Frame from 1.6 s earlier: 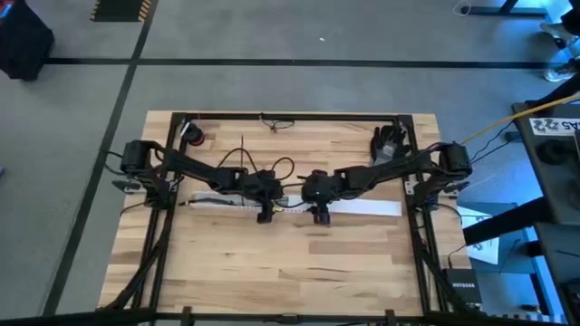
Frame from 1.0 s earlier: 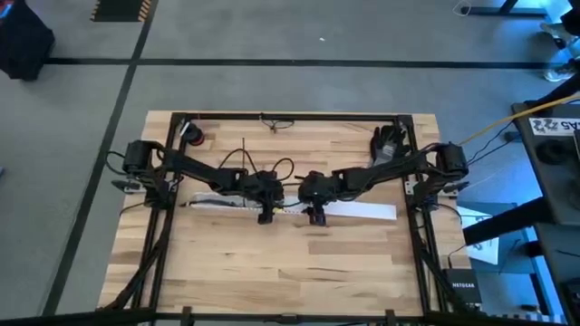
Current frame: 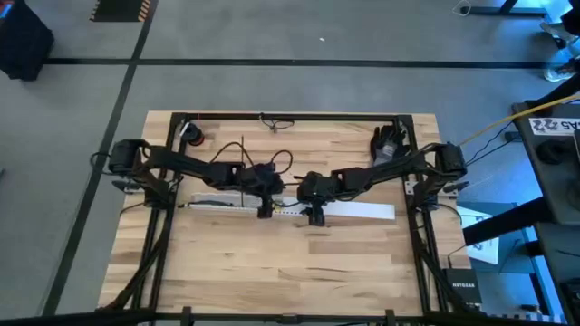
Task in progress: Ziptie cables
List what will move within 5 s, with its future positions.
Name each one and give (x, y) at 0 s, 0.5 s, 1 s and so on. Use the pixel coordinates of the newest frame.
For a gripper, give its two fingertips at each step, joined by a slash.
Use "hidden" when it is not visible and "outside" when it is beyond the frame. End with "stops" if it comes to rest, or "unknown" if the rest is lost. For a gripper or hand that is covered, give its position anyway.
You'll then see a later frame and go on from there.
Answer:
left gripper: (275, 205)/(275, 198) (276, 205)/(276, 199) (278, 206)/(277, 200) (271, 202)/(271, 197) (268, 206)/(269, 200) (273, 212)/(275, 204) (277, 215)/(278, 205) (278, 215)/(278, 206) (258, 211)/(260, 203) (262, 213)/(262, 205) (265, 214)/(264, 206)
right gripper: (300, 212)/(300, 204) (299, 212)/(299, 204) (298, 212)/(298, 204) (297, 210)/(297, 202) (296, 210)/(296, 202) (296, 212)/(296, 203) (289, 213)/(290, 204) stops

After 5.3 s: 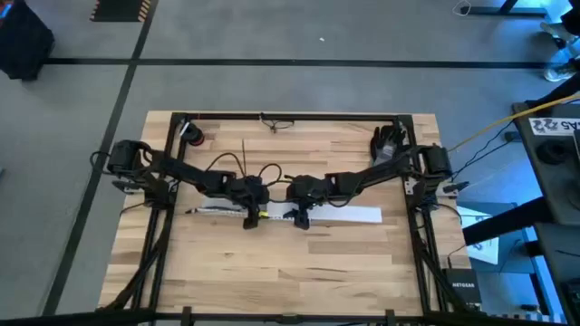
white slotted cable duct: (255, 209) (255, 209) (255, 210) (261, 213) (265, 214) stops
black cable with connectors: (246, 211) (246, 211) (247, 212) (252, 214) (256, 216) stops
black zip tie: (246, 177) (241, 191) (237, 195) (237, 195) (236, 191) (235, 187) (237, 187) (240, 186) (243, 191) (245, 197) (244, 198)
left gripper: (267, 215)/(266, 207) (257, 211)/(256, 206) (254, 217)/(254, 210) (259, 219)/(258, 212) (262, 219)/(261, 212) (263, 218)/(262, 211) (266, 217)/(265, 210) (266, 217)/(265, 209) (262, 217)/(260, 210) (256, 217)/(255, 210) (260, 218)/(260, 211)

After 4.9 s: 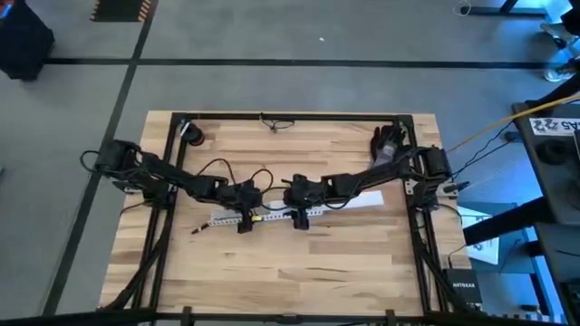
white slotted cable duct: (267, 212) (269, 213) (269, 212) (269, 212) (270, 213) (270, 214) (275, 216) (276, 216) (276, 216) (280, 218) (284, 220)
white duct cover strip: (326, 203) (322, 207) (319, 202) (319, 201) (319, 202) (319, 203) (316, 210) (317, 209) (317, 209) (317, 212) (317, 215)
black cable with connectors: (257, 216) (259, 217) (259, 217) (259, 216) (260, 217) (260, 218) (266, 221) (266, 220) (266, 221) (270, 222) (274, 223)
black zip tie: (244, 198) (245, 199) (243, 198) (244, 200) (244, 203) (243, 206) (242, 212) (228, 221) (230, 223) (234, 223) (237, 223)
left gripper: (260, 218)/(259, 211) (262, 218)/(261, 211) (261, 215)/(260, 208) (250, 215)/(249, 209) (251, 220)/(251, 214) (256, 226)/(256, 219) (260, 228)/(259, 221) (257, 224)/(256, 217) (251, 230)/(251, 222) (254, 232)/(253, 224) (258, 231)/(257, 224)
right gripper: (285, 214)/(285, 203) (276, 216)/(276, 204) (272, 215)/(273, 203) (278, 213)/(279, 201) (280, 214)/(280, 202) (280, 215)/(280, 203) (270, 219)/(270, 206) (281, 207)/(281, 194) (288, 210)/(286, 198) stops

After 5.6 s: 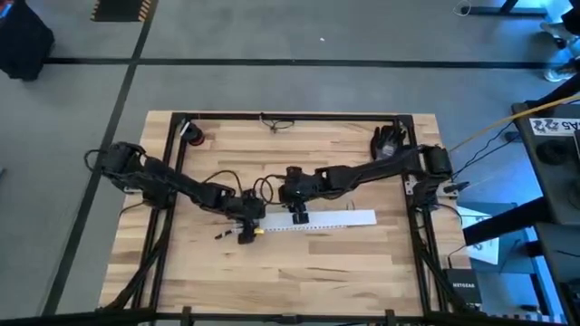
white slotted cable duct: (289, 222) (290, 221) (291, 221) (295, 223) (299, 227) (300, 232) (301, 223) (301, 219) stops
white duct cover strip: (317, 219) (318, 219) (318, 219) (316, 221) (316, 227) (311, 234) (315, 223) (316, 218) stops
black cable with connectors: (279, 225) (280, 224) (281, 224) (285, 226) (289, 229) (289, 231) (290, 223) (290, 219) stops
black zip tie: (241, 223) (241, 222) (239, 222) (238, 224) (242, 223) (238, 218) (243, 213) (244, 210) stops
left gripper: (263, 231)/(262, 224) (257, 232)/(256, 225) (252, 233)/(252, 226) (256, 234)/(255, 227) (258, 233)/(257, 226) (254, 228)/(254, 221) (260, 221)/(260, 214) (260, 216)/(259, 209) (256, 213)/(255, 207) stops
right gripper: (286, 208)/(285, 197) (293, 216)/(292, 203) (297, 223)/(296, 209) (289, 225)/(289, 211) (285, 223)/(284, 208) (294, 216)/(293, 198) (289, 216)/(288, 199) (285, 216)/(284, 201) (281, 218)/(281, 202) stops

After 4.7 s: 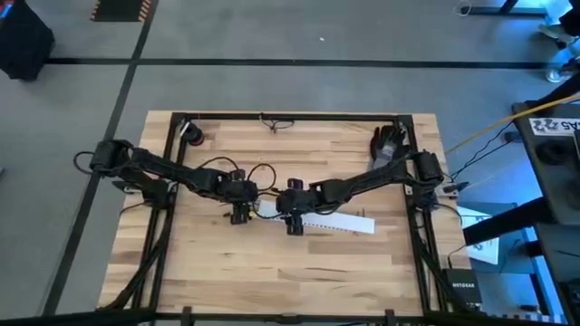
white duct cover strip: (316, 217) (319, 212) (319, 209) stops
black zip tie: (242, 206) (244, 209) (243, 211) (242, 213) (240, 214) (238, 216) stops
left gripper: (253, 213)/(253, 206) (256, 217)/(256, 210) (257, 221)/(256, 214) (257, 225)/(256, 217) (256, 228)/(256, 220) (255, 227)/(254, 219) (255, 218)/(254, 211) (255, 208)/(255, 203) (256, 206)/(255, 200) (258, 201)/(256, 196) (254, 206)/(253, 200)

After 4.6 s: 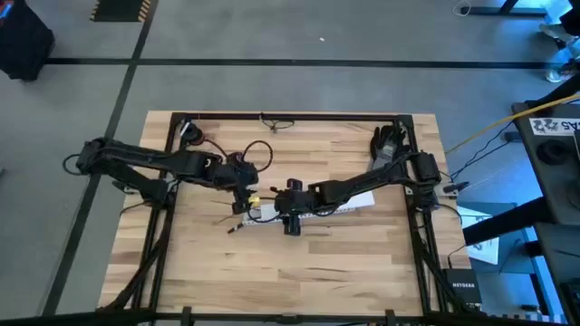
black zip tie: (235, 216) (235, 215) (235, 215) (235, 215) (235, 217) (238, 217) (238, 215) (238, 212) (239, 205) (239, 200) (235, 196)
left gripper: (258, 200)/(256, 195) (253, 207)/(252, 202) (249, 214)/(248, 209) (244, 221)/(244, 216) (244, 232)/(244, 225) (245, 233)/(245, 226) (247, 230)/(247, 224) (248, 227)/(248, 221) (250, 219)/(250, 214) (255, 213)/(255, 208) (254, 204)/(253, 200)

